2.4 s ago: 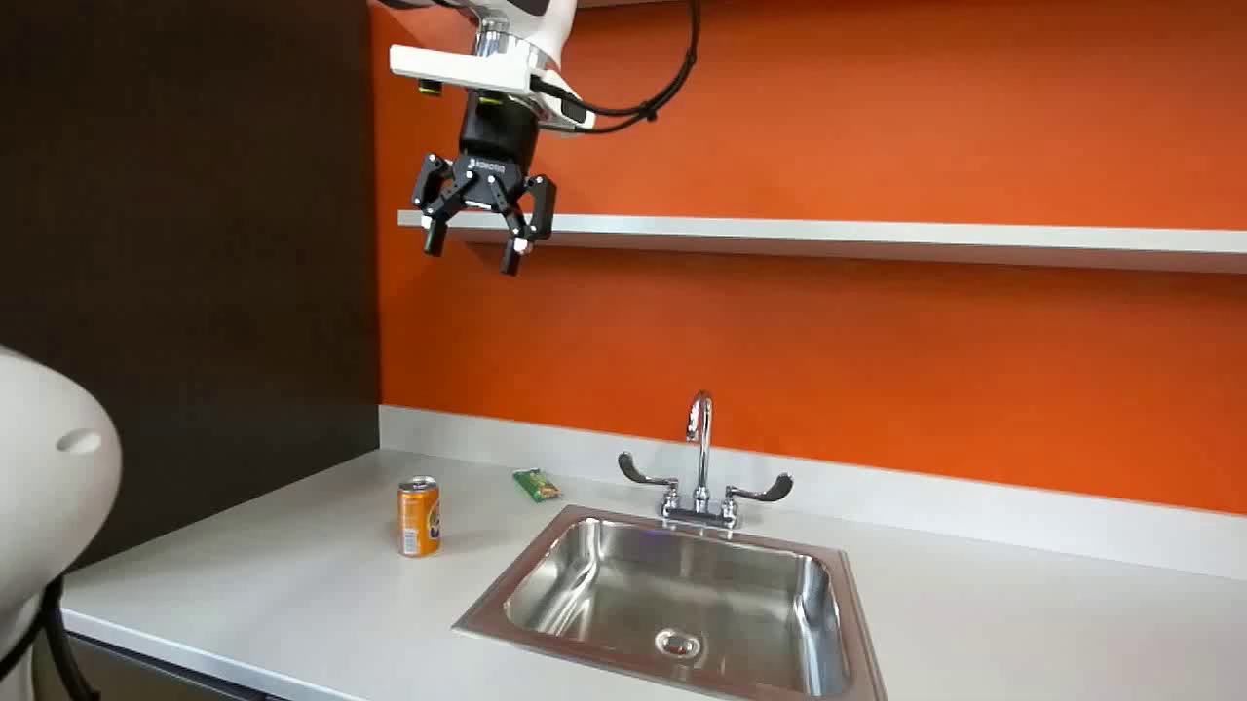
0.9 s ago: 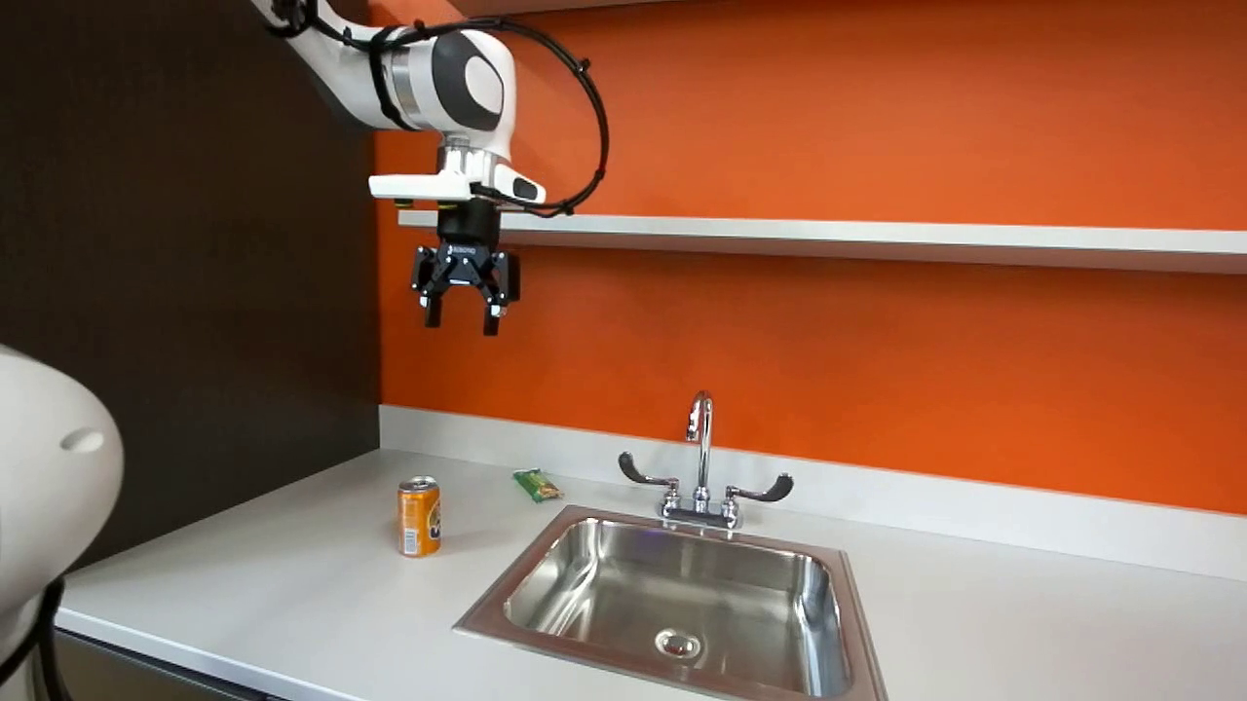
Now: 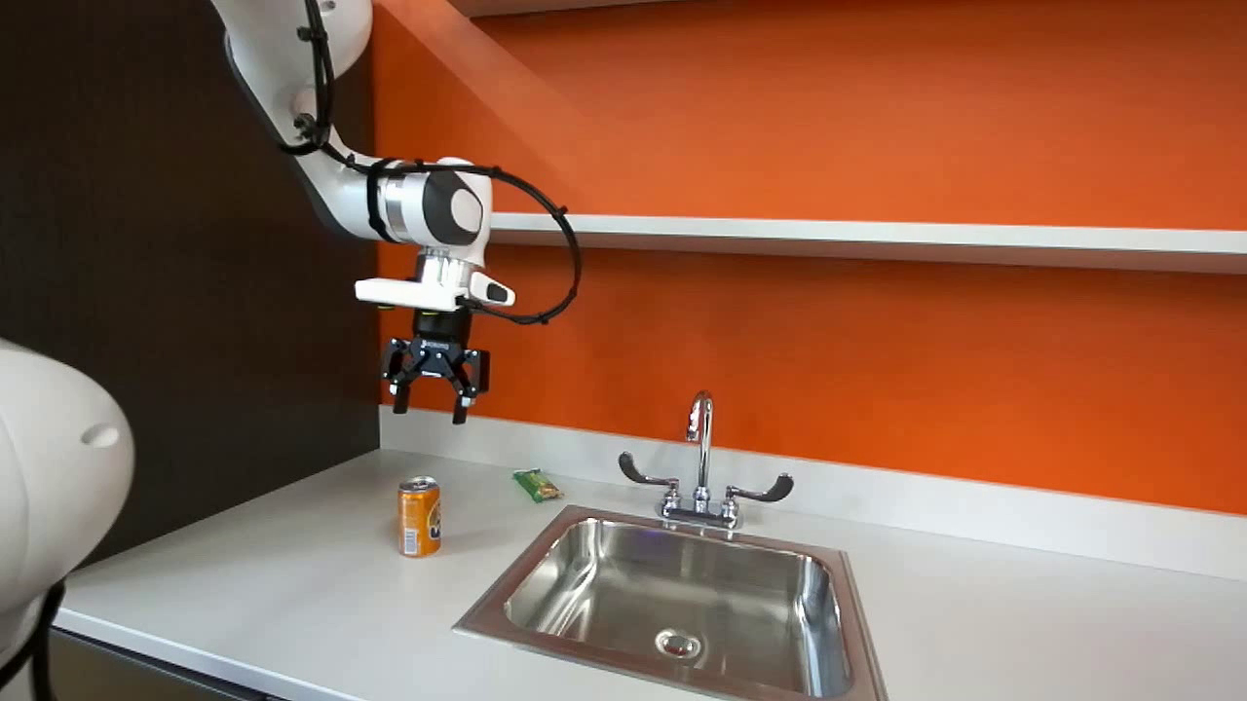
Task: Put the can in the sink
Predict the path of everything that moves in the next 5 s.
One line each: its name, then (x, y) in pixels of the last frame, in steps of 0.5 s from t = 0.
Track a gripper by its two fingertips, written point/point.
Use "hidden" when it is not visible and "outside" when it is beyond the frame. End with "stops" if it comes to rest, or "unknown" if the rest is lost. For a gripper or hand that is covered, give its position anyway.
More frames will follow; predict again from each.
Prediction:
gripper: (461, 422)/(405, 412) (446, 447)/(389, 435) (442, 460)/(387, 448) (451, 475)/(396, 463) (457, 486)/(402, 477) (447, 492)/(391, 483) (439, 494)/(383, 486) (438, 501)/(382, 493) (438, 508)/(383, 499) (438, 511)/(386, 502) (433, 514)/(397, 508)

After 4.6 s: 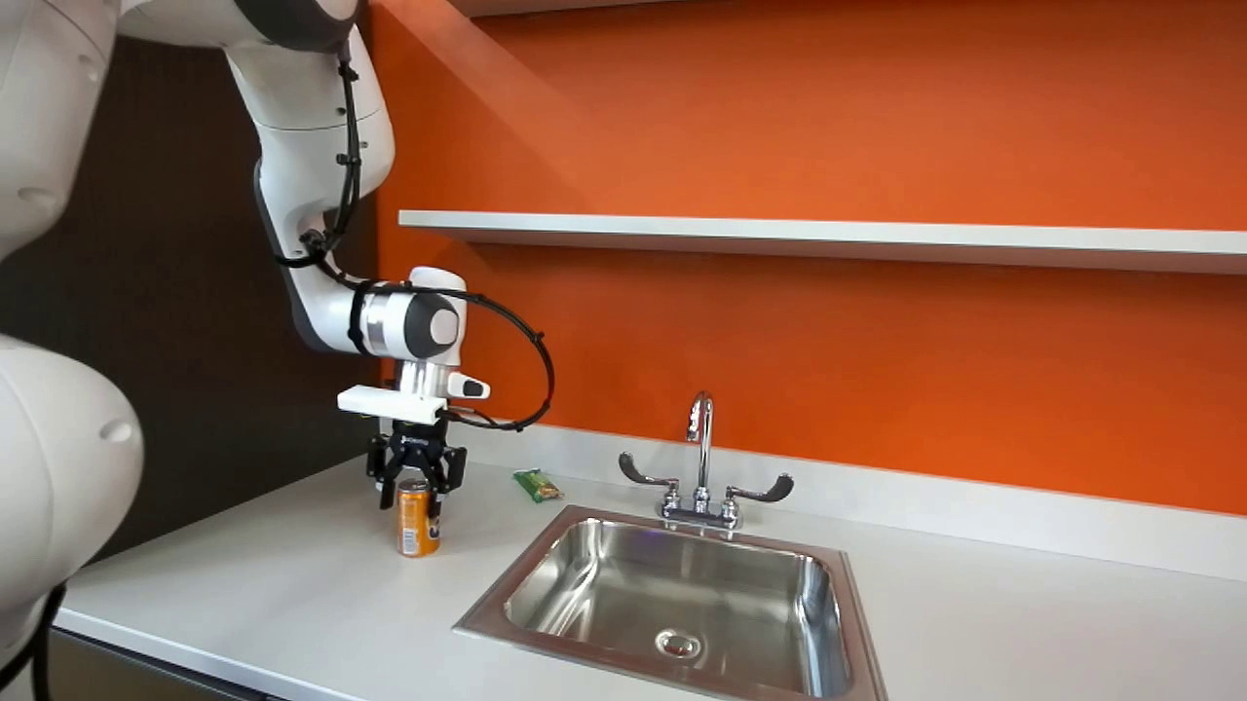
orange soda can: (417, 518) (420, 513) (431, 493) (458, 446) (495, 453) (536, 488) (577, 522) (587, 557) (598, 586) (620, 604) (626, 610)
gripper: (435, 513)/(389, 505) (434, 514)/(398, 508) (444, 491)/(410, 484) (463, 439)/(429, 432) (535, 435)/(505, 423) (604, 475)/(578, 457) (602, 525)/(578, 503) (595, 562)/(572, 539) (606, 591)/(583, 569) (627, 611)/(604, 588) (635, 617)/(612, 594)

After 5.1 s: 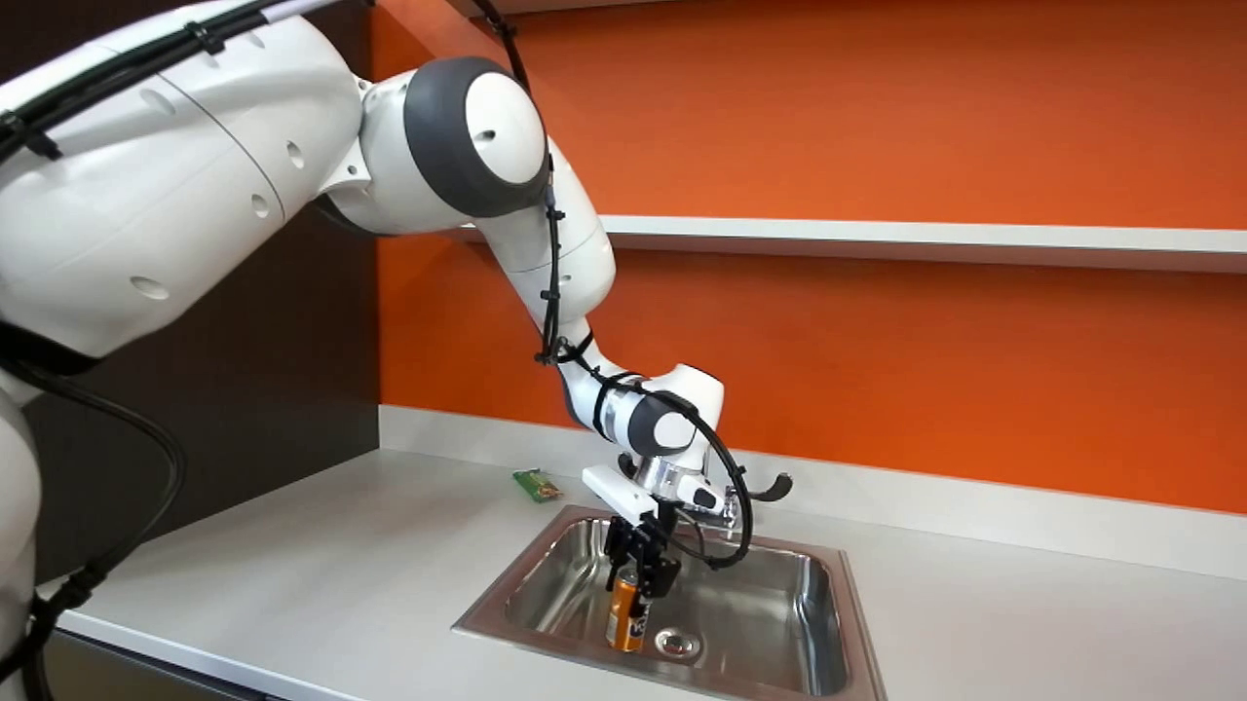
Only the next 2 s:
gripper: (636, 617)/(612, 594) (644, 614)/(610, 581) (656, 580)/(620, 548) (657, 536)/(611, 511) (590, 521)/(533, 499)

